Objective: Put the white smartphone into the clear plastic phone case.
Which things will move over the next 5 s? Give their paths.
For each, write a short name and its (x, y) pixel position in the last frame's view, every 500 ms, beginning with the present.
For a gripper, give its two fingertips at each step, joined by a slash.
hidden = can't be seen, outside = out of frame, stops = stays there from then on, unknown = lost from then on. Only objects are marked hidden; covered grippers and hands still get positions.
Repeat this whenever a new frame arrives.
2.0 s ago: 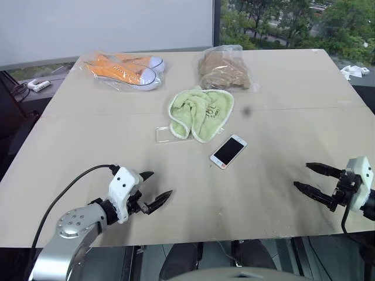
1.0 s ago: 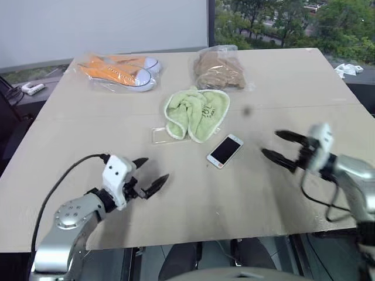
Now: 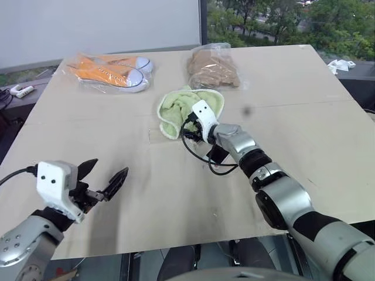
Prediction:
light green towel: (190, 113) (188, 111) (185, 109) (262, 105) (318, 111) (319, 118) (315, 122) (322, 128) stops
clear plastic phone case: (168, 135) (174, 136) (175, 136) (176, 135) (177, 135) (178, 135) (176, 135) (178, 135) stops
white smartphone: (220, 151) (220, 151) (221, 151) (223, 151) (224, 151) (225, 151) (223, 150) (224, 150) (229, 151) stops
left gripper: (98, 159)/(128, 167) (107, 161)/(135, 172) (113, 159)/(139, 170) (144, 140)/(165, 155) (170, 129)/(186, 147) (169, 133)/(185, 151) (169, 136)/(185, 153) (163, 138)/(180, 155) (163, 132)/(181, 147) (182, 132)/(195, 144) (187, 140)/(189, 142)
right gripper: (189, 111)/(178, 127) (186, 115)/(184, 117) (185, 94)/(184, 96) (280, 85)/(279, 87) (351, 92)/(348, 96) (362, 111)/(346, 125) (373, 104)/(347, 122) (328, 102)/(326, 105) (282, 148)/(273, 174) (284, 146)/(272, 172) (280, 144)/(268, 170)

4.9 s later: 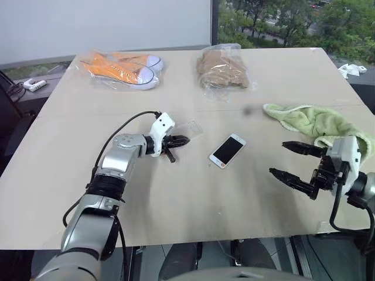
clear plastic phone case: (182, 134) (176, 140) (190, 170) (195, 178) (193, 180) (188, 180) stops
white smartphone: (228, 150) (225, 151) (226, 151) (228, 150) (227, 150) (224, 150) (224, 150) (225, 152) (226, 153) (224, 155) (221, 162)
left gripper: (188, 138)/(190, 140) (183, 145)/(185, 148) (192, 177)/(193, 180) (197, 186)/(199, 189) (195, 172)/(199, 199) (160, 164)/(169, 189) (146, 168)/(162, 190) (151, 168)/(163, 193) (156, 168)/(165, 195) (161, 162)/(168, 191) (156, 162)/(164, 189)
right gripper: (281, 145)/(269, 170) (277, 142)/(266, 169) (276, 149)/(266, 176) (273, 164)/(269, 197) (271, 164)/(268, 199) (240, 132)/(239, 160) (220, 131)/(225, 152) (227, 136)/(231, 157) (233, 141)/(237, 163) (235, 144)/(239, 166) (232, 149)/(237, 172)

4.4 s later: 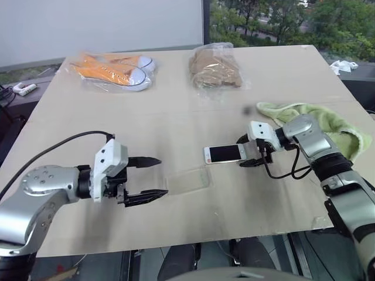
white smartphone: (225, 153) (222, 160) (218, 167) (214, 175) (207, 176) (204, 175) stops
left gripper: (162, 162)/(169, 191) (157, 162)/(165, 189) (152, 162)/(161, 188) (154, 160)/(163, 185) (172, 165)/(176, 177) (187, 172)/(188, 175) (194, 174)/(194, 176) (194, 175)/(195, 177) (195, 175)/(196, 177) (185, 175)/(186, 178) (168, 176)/(169, 178)
right gripper: (236, 143)/(239, 165) (233, 148)/(237, 171) (230, 153)/(235, 176) (225, 158)/(231, 182) (218, 160)/(224, 183) (216, 160)/(221, 183) (215, 161)/(219, 184) (214, 161)/(219, 184) (213, 162)/(218, 185) (217, 160)/(218, 184) (227, 165)/(227, 174)

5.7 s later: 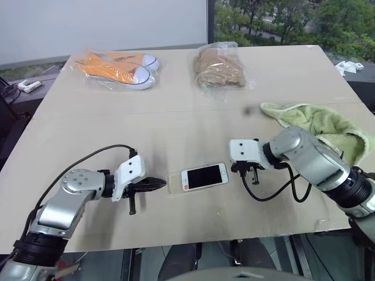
clear plastic phone case: (191, 180) (195, 179) (202, 178) (204, 178) (204, 180) (204, 181) (202, 181) stops
left gripper: (166, 181)/(166, 184) (170, 179)/(171, 181) (178, 177)/(178, 179) (181, 176)/(182, 179) (182, 176)/(182, 178) (185, 174)/(186, 177) (194, 178)/(195, 181) (196, 178)/(197, 181) (195, 181)/(196, 183) (198, 183)/(199, 185) (199, 181)/(200, 184)
right gripper: (231, 167)/(231, 170) (230, 169)/(230, 172) (227, 170)/(227, 172) (227, 163)/(226, 173) (228, 152)/(226, 172) (224, 162)/(223, 168) (219, 176)/(219, 178) (218, 179)/(218, 181) (218, 181)/(217, 184) (216, 182)/(216, 184) (216, 177)/(215, 179)

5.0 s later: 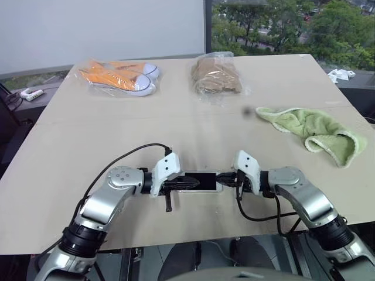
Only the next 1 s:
left gripper: (199, 181)/(200, 184) (196, 182)/(197, 184) (192, 173)/(192, 176)
right gripper: (216, 177)/(215, 179) (217, 174)/(217, 176) (235, 156)/(226, 178)

